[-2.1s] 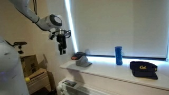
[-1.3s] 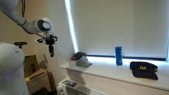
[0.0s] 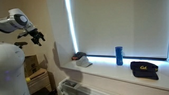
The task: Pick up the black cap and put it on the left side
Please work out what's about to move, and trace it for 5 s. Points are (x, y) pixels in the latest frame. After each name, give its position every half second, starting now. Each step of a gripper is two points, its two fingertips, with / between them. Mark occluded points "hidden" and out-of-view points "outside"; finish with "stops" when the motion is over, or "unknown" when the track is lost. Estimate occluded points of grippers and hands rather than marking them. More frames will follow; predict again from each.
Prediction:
black Cal cap: (144, 70) (145, 70) (145, 70) (145, 71) (145, 71) (145, 71) (146, 71) (146, 71) (147, 71) (148, 71) (149, 72)
robot gripper: (41, 46)/(45, 41) (46, 40)/(49, 34) (58, 29)/(62, 23) (66, 22)/(71, 14) (77, 19)/(83, 12) (97, 21)/(107, 14) (115, 26)/(128, 19) (132, 32)/(148, 24) (147, 36)/(164, 27) (139, 35)/(154, 27) (128, 40)/(140, 36)

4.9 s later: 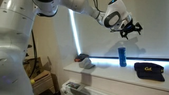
robot gripper: (128, 39)/(140, 35) (128, 43)/(141, 38) (132, 47)/(146, 44) (127, 56)/(138, 54) (131, 56)/(142, 55) (135, 56)/(147, 55) (138, 56)/(151, 54) (141, 55)/(155, 54) (143, 56)/(157, 56) (142, 59)/(157, 61) (137, 60)/(152, 61)

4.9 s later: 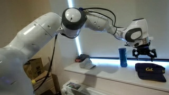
black Cal cap: (151, 72) (151, 72) (152, 72) (154, 73) (154, 73) (154, 73) (154, 73) (155, 73) (154, 73) (150, 68) (144, 61)
robot gripper: (138, 60)/(152, 61) (138, 60)/(152, 62) (154, 70)/(167, 72) (147, 62)/(162, 64) (147, 61)/(162, 63) (146, 61)/(161, 63) (145, 63)/(160, 66) (148, 69)/(160, 71) (151, 69)/(155, 70) (149, 64)/(152, 65) (144, 57)/(147, 57)

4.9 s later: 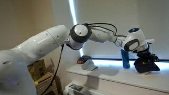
black Cal cap: (146, 64) (138, 50) (130, 36) (118, 30) (105, 45) (95, 52) (92, 54) (89, 56) (90, 59) (92, 61) (95, 65)
robot gripper: (147, 60)/(149, 61) (138, 46)/(140, 47) (128, 33)/(130, 33) (117, 26)/(118, 26) (105, 40)/(107, 41) (96, 45)/(98, 46) (93, 49)/(94, 49) (90, 51)/(92, 51) (91, 54)/(92, 54) (94, 57)/(95, 57) (94, 61)/(98, 60)

